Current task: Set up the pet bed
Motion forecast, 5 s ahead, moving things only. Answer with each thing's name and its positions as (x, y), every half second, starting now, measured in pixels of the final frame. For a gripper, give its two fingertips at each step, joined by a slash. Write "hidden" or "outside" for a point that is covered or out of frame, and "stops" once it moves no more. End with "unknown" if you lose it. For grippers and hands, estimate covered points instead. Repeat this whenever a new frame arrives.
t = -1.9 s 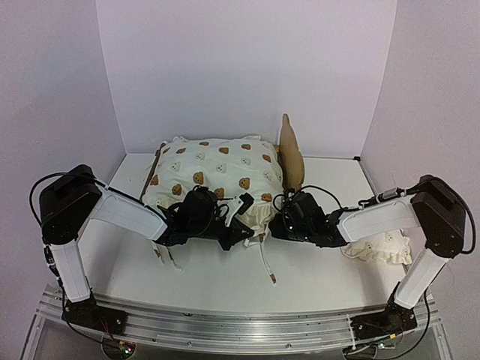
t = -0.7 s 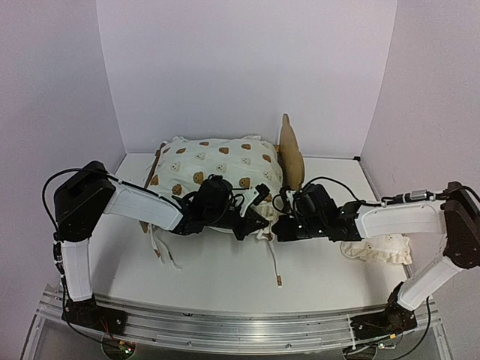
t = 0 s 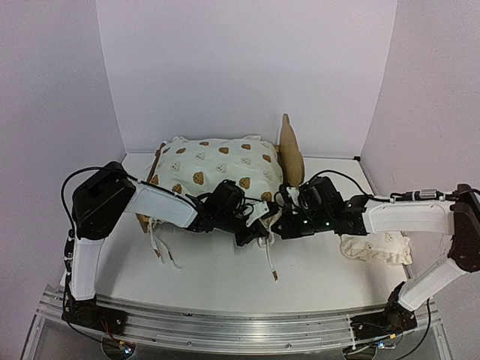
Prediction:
robot's left gripper: (266, 234)/(266, 234) (275, 235)/(275, 235) (278, 233)/(278, 233) (278, 233)/(278, 233) (278, 230)/(279, 233) (257, 227)/(270, 239) (270, 249)/(294, 256) (270, 245)/(295, 253) (263, 244)/(288, 255) (237, 238)/(261, 253) (249, 249)/(272, 270)
robot's right gripper: (273, 228)/(273, 228) (276, 227)/(284, 227) (287, 231)/(295, 233) (281, 229)/(285, 230) (282, 228)/(282, 228) (288, 225)/(288, 225) (291, 226)/(291, 226) (294, 222)/(294, 222) (294, 222)/(294, 222) (291, 221)/(291, 221) (289, 224)/(289, 224)

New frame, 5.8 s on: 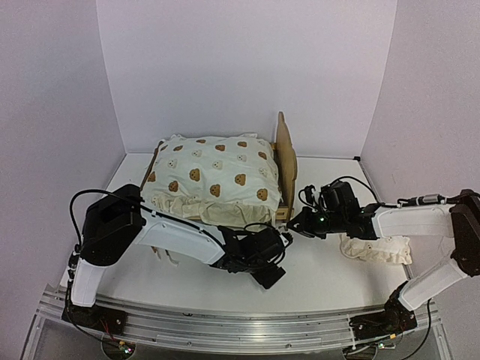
small ruffled pillow: (375, 241) (375, 241) (375, 241) (375, 241) (375, 241) (375, 241) (374, 226) (350, 170) (274, 99) (243, 145) (253, 153)
robot's left gripper: (258, 257)/(277, 277) (262, 265)/(263, 265) (210, 251)/(210, 252) (210, 252)/(210, 252) (212, 248)/(212, 249) (217, 252)/(213, 275) (183, 187)/(194, 215) (127, 154)/(152, 164) (145, 158)/(166, 161) stops
robot's right gripper: (288, 225)/(288, 225) (290, 223)/(290, 223) (302, 175)/(302, 175) (324, 169)/(324, 169) (340, 179)/(340, 179) (345, 218)/(372, 220) (376, 230)/(396, 239) (385, 178)/(385, 178) (260, 88)/(261, 88) (249, 137)/(249, 137) (259, 149)/(264, 137)

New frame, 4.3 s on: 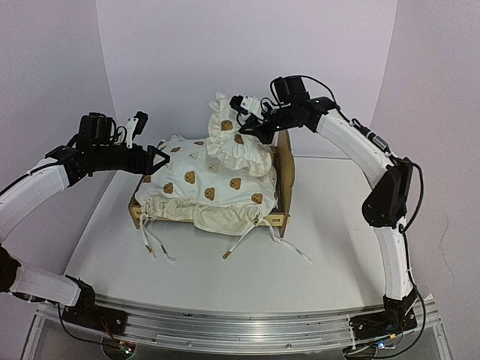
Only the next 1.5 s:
small ruffled pillow: (236, 139) (253, 152) stops
robot's left gripper: (149, 156)/(168, 159) (147, 160)/(167, 163) (144, 164)/(165, 167) (96, 179)/(121, 173)
robot's right gripper: (242, 130)/(242, 129) (258, 145)/(259, 142) (259, 143)/(270, 124) (364, 149)/(389, 145)

